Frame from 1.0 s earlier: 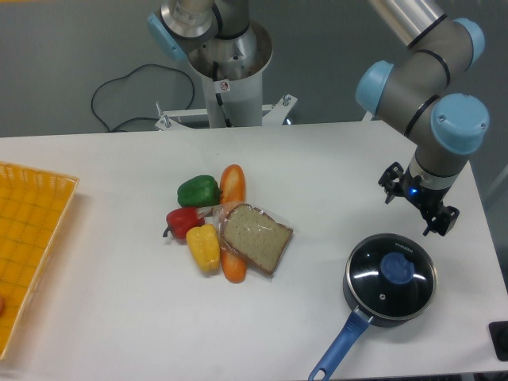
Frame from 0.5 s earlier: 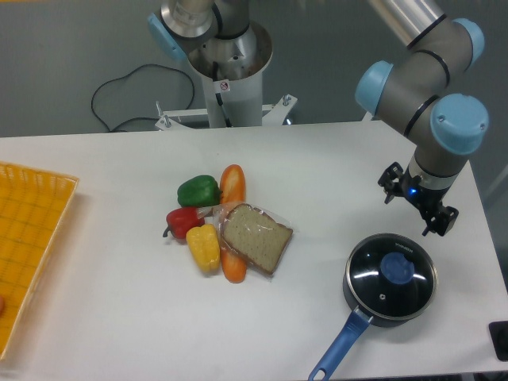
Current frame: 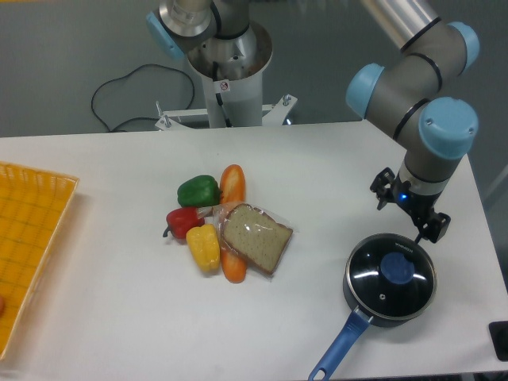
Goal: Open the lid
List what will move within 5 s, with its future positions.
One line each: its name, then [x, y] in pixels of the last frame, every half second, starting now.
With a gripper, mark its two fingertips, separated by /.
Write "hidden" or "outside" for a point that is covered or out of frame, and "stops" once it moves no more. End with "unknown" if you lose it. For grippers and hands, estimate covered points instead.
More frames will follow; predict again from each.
gripper: [419, 237]/[385, 207] [416, 242]/[376, 216] [428, 256]/[387, 229] [432, 270]/[390, 240] [431, 279]/[389, 249] [423, 281]/[382, 252] [418, 283]/[377, 253] [419, 284]/[379, 255] [416, 285]/[376, 256] stops

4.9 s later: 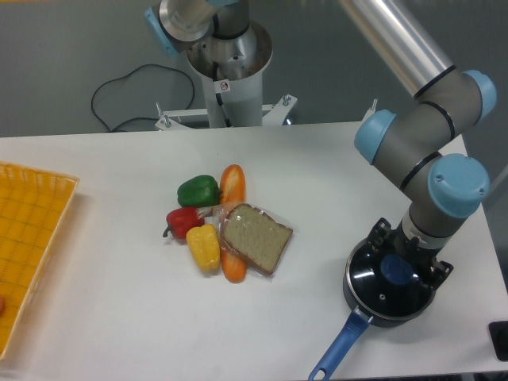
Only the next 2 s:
glass pot lid with blue knob: [391, 276] [391, 275] [392, 274] [391, 268] [390, 262]
gripper: [415, 283]/[379, 257] [411, 280]/[383, 260] [410, 277]/[386, 260] [408, 271]/[384, 254] [404, 258]/[380, 241]

